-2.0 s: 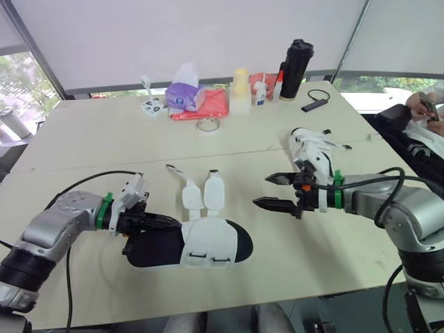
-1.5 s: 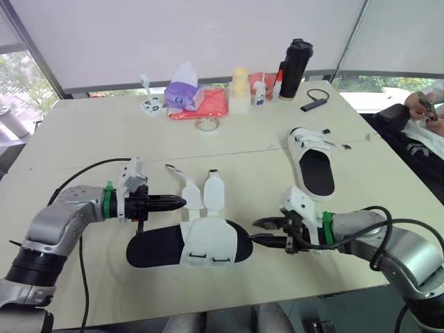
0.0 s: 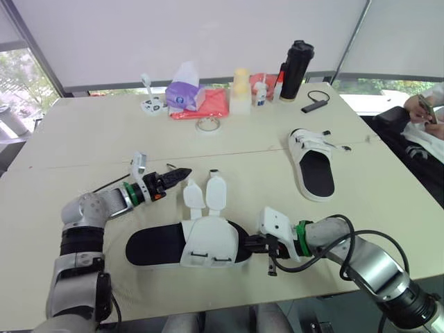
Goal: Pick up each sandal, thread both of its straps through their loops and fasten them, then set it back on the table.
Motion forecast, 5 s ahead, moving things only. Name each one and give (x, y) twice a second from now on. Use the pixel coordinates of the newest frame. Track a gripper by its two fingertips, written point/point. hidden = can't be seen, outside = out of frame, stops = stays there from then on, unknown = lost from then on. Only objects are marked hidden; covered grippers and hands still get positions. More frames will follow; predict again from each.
left gripper: (191, 169)/(191, 171) (190, 158)/(184, 175) (191, 161)/(186, 171) (203, 155)/(201, 158) (219, 179)/(218, 182) (216, 247)/(215, 251) (215, 276)/(213, 281) (207, 302)/(200, 308) (195, 300)/(186, 313) (180, 280)/(174, 305) (172, 270)/(168, 301)

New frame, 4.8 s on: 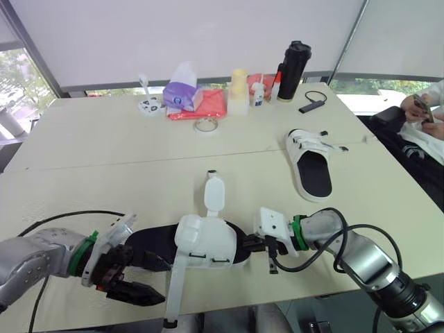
white sandal with black insole: (190, 243) (191, 243) (191, 243) (193, 240) (194, 236) (196, 231) (196, 230) (195, 229) (193, 228) stops
left gripper: (171, 268)/(166, 300) (173, 273)/(170, 303) (175, 279)/(174, 305) (180, 274)/(180, 295) (187, 263)/(187, 275) (194, 251)/(194, 256) (202, 218)/(201, 220) (203, 200)/(202, 203) (202, 197)/(201, 200) (201, 196)/(200, 199) (199, 201)/(198, 203)
right gripper: (234, 241)/(234, 246) (235, 241)/(235, 246) (236, 241)/(236, 246) (236, 242)/(236, 246) (235, 242)/(235, 247) (235, 242)/(235, 247) (234, 241)/(234, 246) (231, 228)/(231, 232) (227, 217)/(227, 221) (224, 216)/(224, 220) (225, 224)/(226, 228)

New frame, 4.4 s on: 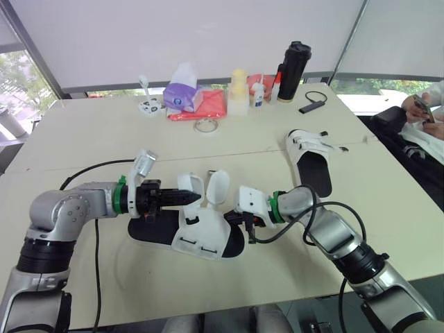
left gripper: (201, 195)/(201, 198) (198, 201)/(198, 203) (201, 201)/(200, 204) (203, 210)/(202, 213) (202, 219)/(201, 222) (204, 221)/(203, 224) (204, 226)/(204, 229) (203, 234)/(201, 237) (198, 243)/(196, 246) (192, 212)/(194, 242) (175, 244)/(173, 273)
right gripper: (223, 215)/(224, 219) (224, 221)/(225, 225) (228, 234)/(229, 239) (229, 237)/(230, 242) stops

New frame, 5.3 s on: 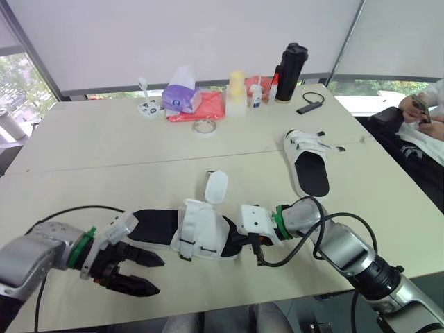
left gripper: (165, 264)/(160, 291) (176, 266)/(178, 293) (179, 257)/(184, 283) (184, 254)/(192, 282) (190, 260)/(195, 283) (190, 265)/(191, 269) (185, 282)/(184, 288) (192, 250)/(194, 256) (199, 217)/(203, 224) (206, 184)/(213, 191) (194, 181)/(196, 185)

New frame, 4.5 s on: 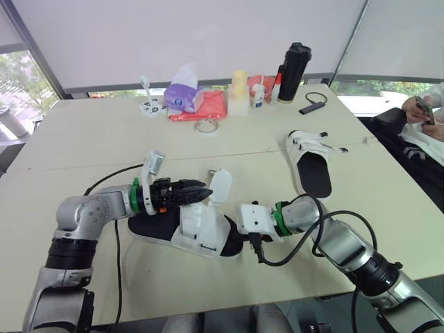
white sandal with black insole: (189, 227) (189, 227) (189, 227) (189, 227) (189, 227) (189, 227) (190, 225) (194, 222) (197, 218) stops
left gripper: (206, 184)/(213, 191) (194, 181)/(196, 185) (186, 180)/(185, 182) (195, 185)/(195, 188) (194, 176)/(197, 180) (202, 172)/(205, 176) (206, 176)/(209, 180) (206, 168)/(210, 172) (206, 160)/(210, 163) (209, 159)/(213, 162) (215, 168)/(219, 172)

